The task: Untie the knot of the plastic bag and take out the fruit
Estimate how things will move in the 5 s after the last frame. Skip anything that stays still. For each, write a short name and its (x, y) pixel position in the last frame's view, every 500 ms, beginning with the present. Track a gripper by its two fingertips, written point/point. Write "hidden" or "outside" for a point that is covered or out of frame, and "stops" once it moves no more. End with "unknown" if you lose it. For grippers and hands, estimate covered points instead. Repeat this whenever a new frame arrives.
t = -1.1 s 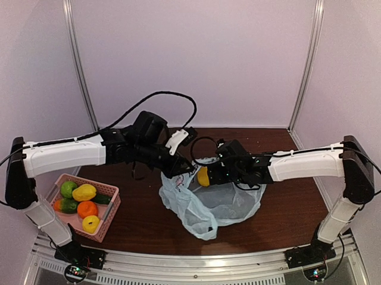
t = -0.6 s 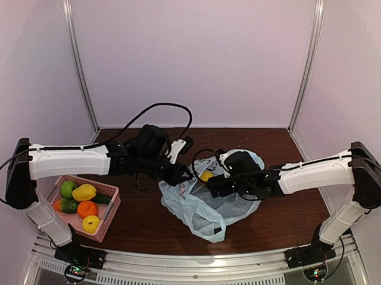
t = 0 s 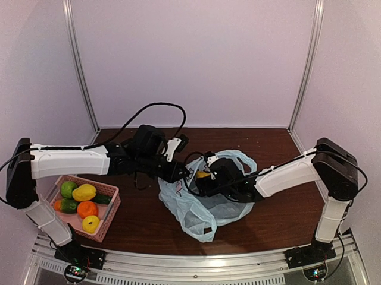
light blue plastic bag: (207, 195) (204, 192) (203, 191) (202, 189) (202, 187) (201, 188) (196, 189) (193, 187) (191, 182) (202, 180) (205, 188)
yellow lemon: (203, 178) (200, 177) (198, 176) (197, 175) (201, 173) (198, 174) (194, 175) hidden (190, 169) (197, 178) (195, 178)
robot's left gripper: (189, 174)/(189, 174) (188, 174)/(188, 174) (187, 173)/(187, 173) (185, 171)/(185, 171) (181, 167)/(181, 167) (182, 169)/(182, 169) (183, 171)/(183, 171) (185, 170)/(185, 170) (173, 165)/(173, 165) (165, 164)/(165, 164) (183, 175)/(183, 175)
robot's right gripper: (196, 183)/(216, 176) (194, 180)/(212, 174) (193, 178)/(207, 173) (197, 179)/(206, 175) (202, 181)/(213, 177) (192, 177)/(207, 172) (186, 176)/(203, 171) (181, 174)/(193, 169) (188, 174)/(197, 170) (199, 184)/(208, 178) (183, 185)/(192, 179)

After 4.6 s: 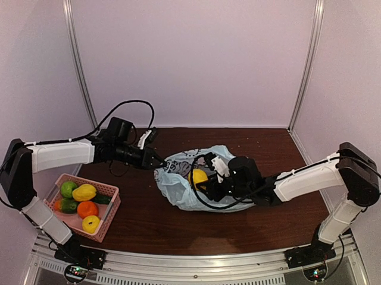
light blue plastic bag: (204, 180) (205, 189) (204, 195) (202, 193) stops
yellow lemon: (198, 179) (195, 178) (193, 176) (192, 171) (191, 166) (158, 171) (114, 188) (95, 203) (101, 206) stops
robot's left gripper: (166, 165)/(166, 165) (183, 175)/(183, 175) (178, 168)/(178, 168) (177, 164)/(178, 164) (160, 151)/(174, 155) (111, 131)/(127, 131) (94, 134)/(114, 138) (91, 133)/(111, 137) (92, 135)/(112, 138) stops
robot's right gripper: (197, 186)/(206, 180) (182, 183)/(192, 178) (192, 179)/(202, 173) (191, 180)/(201, 173) (191, 174)/(201, 167) (165, 173)/(176, 164) (108, 197)/(118, 187) (95, 210)/(103, 200) (96, 214)/(109, 199) (100, 201)/(118, 181) (162, 132)/(189, 123)

